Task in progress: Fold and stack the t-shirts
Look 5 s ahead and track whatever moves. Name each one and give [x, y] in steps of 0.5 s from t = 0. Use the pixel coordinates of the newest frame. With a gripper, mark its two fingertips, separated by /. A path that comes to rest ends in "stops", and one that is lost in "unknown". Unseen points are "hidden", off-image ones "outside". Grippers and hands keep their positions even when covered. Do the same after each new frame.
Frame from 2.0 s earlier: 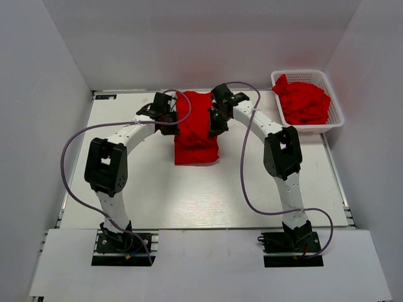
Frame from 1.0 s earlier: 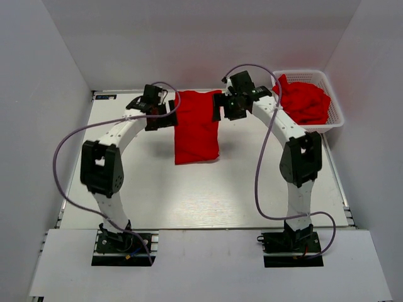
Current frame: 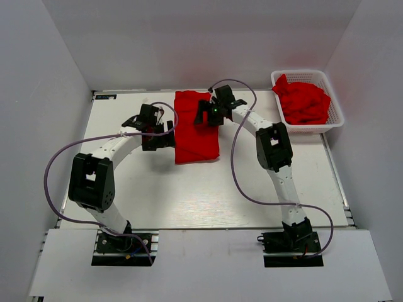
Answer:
folded red t-shirt: [197, 127] [197, 127] [197, 127] [197, 127] [197, 127] [198, 132] [203, 144] [203, 137] [202, 135] [202, 132] [203, 130]
robot's left gripper: [157, 149]/[175, 146] [158, 155]/[176, 153] [165, 160]/[183, 159] [167, 159]/[185, 159] [178, 158]/[184, 158] [180, 163]/[180, 163] [179, 166]/[179, 166] [186, 131]/[186, 131] [185, 120]/[185, 120] [189, 114]/[189, 114] [181, 108]/[198, 107]
robot's right gripper: [194, 123]/[208, 124] [202, 109]/[217, 109] [216, 151]/[233, 151] [213, 154]/[228, 155] [214, 154]/[220, 155] [218, 161]/[218, 161] [225, 170]/[225, 170] [225, 147]/[225, 147] [225, 129]/[225, 129] [225, 122]/[225, 122] [219, 107]/[232, 112]

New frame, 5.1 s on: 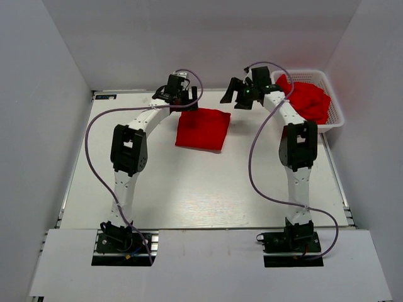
folded red t-shirt: [203, 129] [203, 129] [202, 129] [202, 128] [202, 128] [202, 128] [193, 127] [155, 118] [125, 109] [112, 110] [112, 110]
robot's left gripper: [180, 109]/[197, 108] [180, 110]/[197, 112] [180, 113]/[196, 113] [176, 112]/[193, 112] [171, 111]/[189, 111] [177, 126]/[189, 126] [180, 124]/[180, 124] [135, 115]/[135, 115] [103, 93]/[103, 93] [95, 105]/[98, 105] [91, 100]/[109, 98]
robot's right gripper: [221, 102]/[234, 107] [214, 111]/[228, 113] [208, 119]/[220, 121] [210, 108]/[223, 109] [223, 115]/[238, 116] [235, 108]/[252, 109] [244, 112]/[263, 115] [245, 117]/[263, 119] [242, 117]/[260, 119] [240, 115]/[257, 117] [240, 112]/[258, 115]

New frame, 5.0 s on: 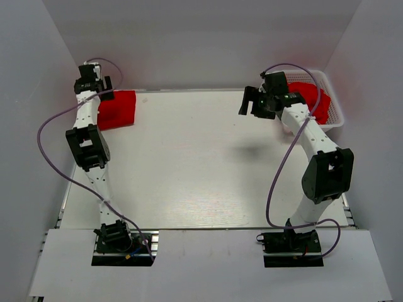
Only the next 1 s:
robot's left gripper: [91, 100]/[109, 98] [161, 124]/[180, 124] [159, 138]/[179, 137]
robot's right gripper: [240, 112]/[258, 115] [248, 134]/[265, 139] [247, 139]/[264, 144]

